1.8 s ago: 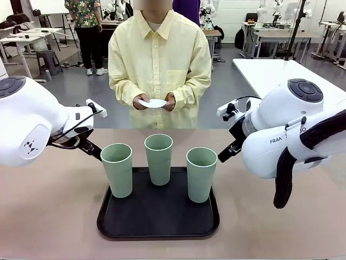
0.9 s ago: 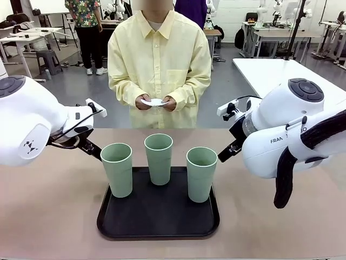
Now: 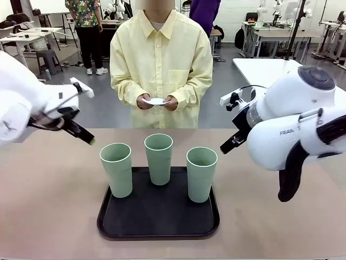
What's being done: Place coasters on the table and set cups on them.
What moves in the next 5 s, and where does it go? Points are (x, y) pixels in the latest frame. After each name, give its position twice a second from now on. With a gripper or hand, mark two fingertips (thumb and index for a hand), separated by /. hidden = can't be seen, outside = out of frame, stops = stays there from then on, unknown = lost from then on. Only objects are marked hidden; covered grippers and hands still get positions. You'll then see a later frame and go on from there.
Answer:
white paper coaster: (157, 102) (158, 102) (158, 102) (158, 103) (157, 103) (158, 103) (159, 105) (184, 109) (236, 129) (263, 154) (261, 154)
stack of white paper coasters: (156, 101) (157, 102) (157, 102) (157, 103) (156, 103) (156, 103) (157, 104) (157, 106) (156, 107) (159, 107) (163, 107)
hand on the left: (150, 100)/(153, 105) (151, 100)/(153, 105) (152, 101)/(153, 105) (151, 101)/(153, 106) (150, 102)/(152, 107) (150, 102)/(152, 107) (150, 103)/(152, 107) (148, 104)/(152, 108) (148, 105)/(152, 109) (150, 105)/(154, 109) (155, 105)/(159, 109)
hand on the right: (164, 100)/(162, 105) (165, 101)/(163, 105) (166, 101)/(164, 105) (165, 102)/(163, 106) (164, 102)/(163, 107) (165, 102)/(163, 107) (167, 104)/(164, 108) (191, 107)/(185, 112) (240, 127)/(238, 127) (264, 152)/(270, 148) (259, 141)/(267, 137)
robot's left gripper: (92, 142)/(73, 130) (59, 156)/(41, 142) (45, 162)/(27, 148) (43, 148)/(35, 152) (25, 136)/(18, 155) (8, 126)/(0, 147) (1, 128)/outside (6, 129)/(2, 153) stops
robot's right gripper: (242, 138)/(223, 150) (263, 145)/(244, 161) (274, 152)/(253, 169) (271, 145)/(259, 144) (288, 158)/(291, 144) (324, 161)/(327, 146) (337, 163)/(341, 147) stops

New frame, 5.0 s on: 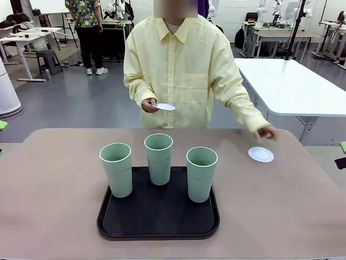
stack of white paper coasters: (163, 107) (163, 102) (148, 103) (144, 103) (151, 104) (156, 105) (160, 105) (161, 104) stops
hand on the left: (155, 105)/(159, 109) (155, 101)/(159, 105) (141, 102)/(145, 107) (138, 102)/(143, 107) (144, 103)/(149, 107) (150, 103)/(153, 108) (154, 103)/(157, 108) (156, 103)/(158, 107) stops
hand on the right: (259, 141)/(267, 137) (167, 99)/(163, 108) (155, 101)/(147, 107) (152, 101)/(145, 107) (157, 102)/(153, 107) (161, 103)/(160, 107) (165, 103)/(165, 108) (166, 102)/(166, 107) stops
robot's right gripper: (337, 164)/(341, 148) (337, 164)/(341, 148) (331, 149)/(331, 144) (260, 116)/(262, 130) (244, 132)/(247, 149) (244, 131)/(248, 148) (243, 135)/(250, 153) (239, 147)/(246, 163) (237, 158)/(244, 175) (236, 157)/(243, 175) (228, 153)/(233, 172)

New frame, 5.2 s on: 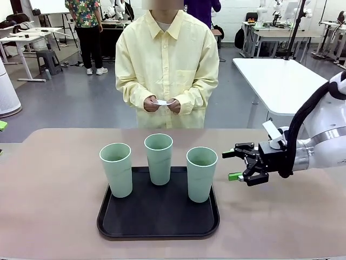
green cup: (201, 174) (201, 174) (201, 174) (201, 174) (201, 174) (201, 174) (201, 174) (201, 175) (208, 151) (209, 140) (235, 124)
robot's right gripper: (223, 156)/(229, 176) (216, 164)/(222, 183) (212, 169)/(219, 189) (209, 169)/(215, 188) (203, 171)/(210, 191) (199, 172)/(206, 192) (192, 178)/(197, 190) (192, 176)/(198, 192) (199, 154)/(203, 169) (201, 143)/(204, 157) (215, 136)/(219, 149)

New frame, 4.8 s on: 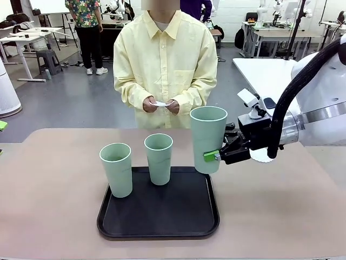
green cup: (208, 139) (274, 101) (299, 90) (301, 91) (292, 100) (283, 110) (275, 123) (272, 129) (269, 134) (267, 137) (266, 138)
robot's right gripper: (202, 143)/(205, 157) (261, 107)/(262, 118) (289, 94)/(290, 104) (290, 96)/(291, 105) (289, 97)/(290, 106) (275, 115)/(277, 124) (266, 127)/(269, 135) (263, 132)/(268, 140) (260, 137)/(265, 146) (258, 140)/(263, 150) (257, 140)/(263, 149)

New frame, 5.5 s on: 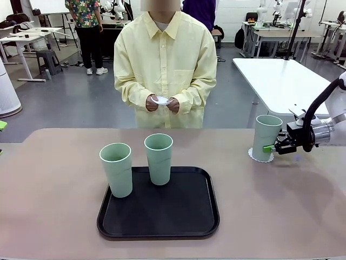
robot's right gripper: (258, 140)/(263, 149) (258, 140)/(263, 149) (258, 140)/(263, 149) (258, 139)/(263, 149) (258, 139)/(264, 150) (258, 139)/(265, 151) (259, 140)/(267, 152) (261, 140)/(269, 152) (265, 140)/(273, 152) (281, 143)/(287, 154) (327, 139)/(331, 147)

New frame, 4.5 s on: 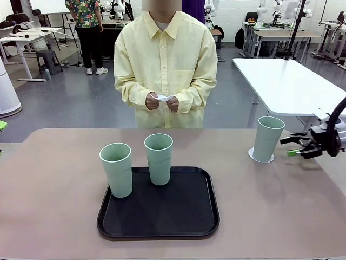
robot's right gripper: (281, 143)/(287, 154) (327, 139)/(331, 147) (340, 131)/(337, 132) (340, 120)/(328, 123) (341, 122)/(325, 124) (343, 121)/(327, 123) (341, 121)/(326, 123) (332, 128)/(338, 120) (340, 141)/outside outside outside

